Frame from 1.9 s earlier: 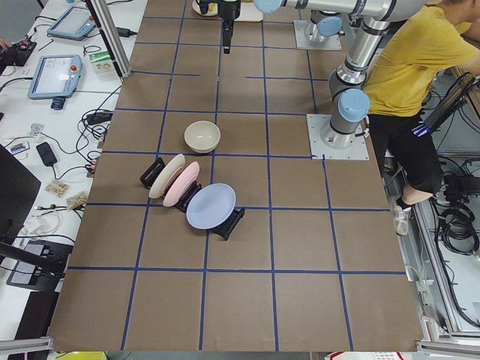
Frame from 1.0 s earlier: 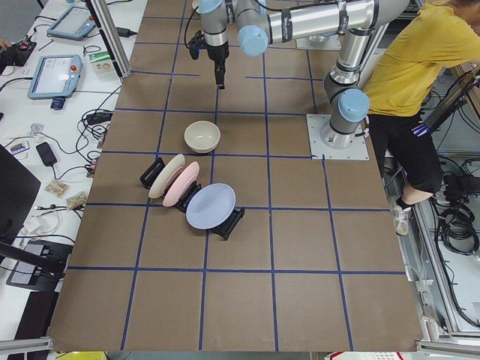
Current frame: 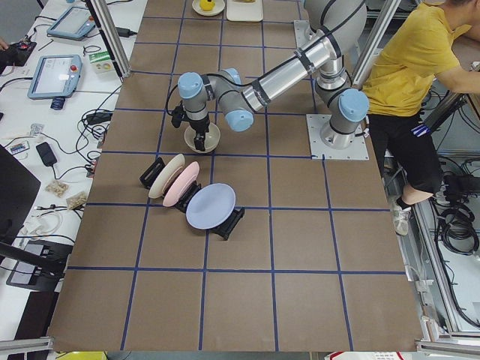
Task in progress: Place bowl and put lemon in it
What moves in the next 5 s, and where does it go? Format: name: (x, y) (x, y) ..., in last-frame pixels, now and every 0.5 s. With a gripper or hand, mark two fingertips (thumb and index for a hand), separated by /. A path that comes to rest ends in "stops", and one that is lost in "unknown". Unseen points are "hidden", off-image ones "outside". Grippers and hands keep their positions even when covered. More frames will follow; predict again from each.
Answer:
cream bowl: (203, 137) (203, 137) (204, 134) (203, 123) (205, 93) (210, 72) (212, 67) stops
hand on the left: outside outside outside outside outside outside outside outside (478, 99)/(478, 115) (452, 93)/(452, 102) (430, 89)/(432, 95)
robot's left gripper: (204, 151)/(207, 134) (203, 156)/(206, 141) (204, 152)/(204, 150) (203, 143)/(203, 143) (207, 103)/(207, 103) (215, 79)/(215, 79) (217, 80)/(217, 80) (212, 80)/(211, 70) (208, 72)/(211, 57) (218, 58)/(224, 43) (223, 57)/(227, 42)
robot's right gripper: (209, 4)/outside (201, 6)/outside (201, 9)/(200, 0) (202, 9)/(201, 1) (203, 9)/(202, 0) (205, 7)/outside (206, 9)/outside (206, 10)/(204, 0) (206, 10)/(204, 1) (205, 8)/(203, 0) (204, 4)/outside

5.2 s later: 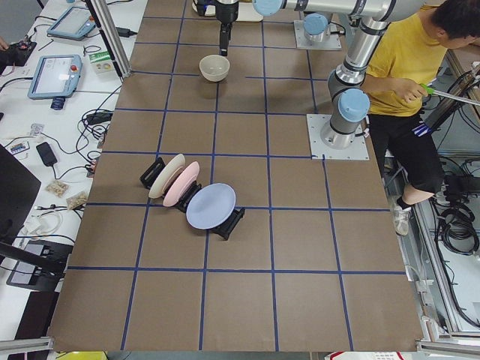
yellow lemon: hidden hidden hidden (209, 48) (212, 59) (213, 64) (213, 67) (215, 70) stops
green-handled reacher stick: (449, 96) (451, 89) (447, 93) (443, 98) (418, 162) (407, 166) (398, 160) (392, 154) stops
hand on the left: (424, 88)/(426, 95) (425, 81)/(427, 88) (418, 83)/(420, 90) (410, 85)/(412, 92) (400, 105)/(397, 115) (402, 108)/(399, 119) (407, 109)/(404, 119) (413, 107)/(411, 116) (421, 102)/(420, 107) (424, 100)/(423, 106) (423, 97)/(421, 104)
hand on the right: outside outside outside outside (430, 82)/(433, 88) (428, 92)/(430, 99) (427, 104)/(426, 111) (426, 108)/(423, 115) (427, 102)/(423, 109) stops
robot's right gripper: (203, 2)/outside (203, 9)/(201, 1) (209, 29)/(205, 20) (213, 52)/(206, 43) (217, 65)/(209, 56) (219, 69)/(210, 62) (220, 74)/(210, 67) (222, 77)/(212, 70) (224, 77)/(214, 70) (221, 67)/(210, 59) (218, 42)/(209, 33)

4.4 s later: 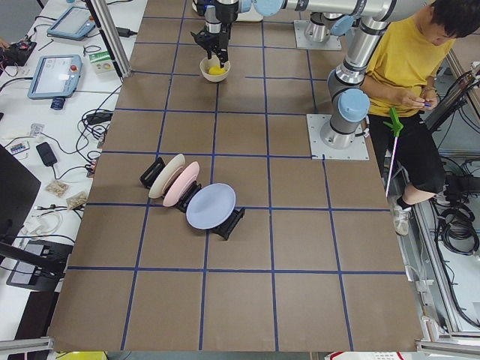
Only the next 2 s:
robot's right gripper: (222, 70)/(211, 62) (219, 48)/(209, 39) (217, 16)/(215, 7) outside outside

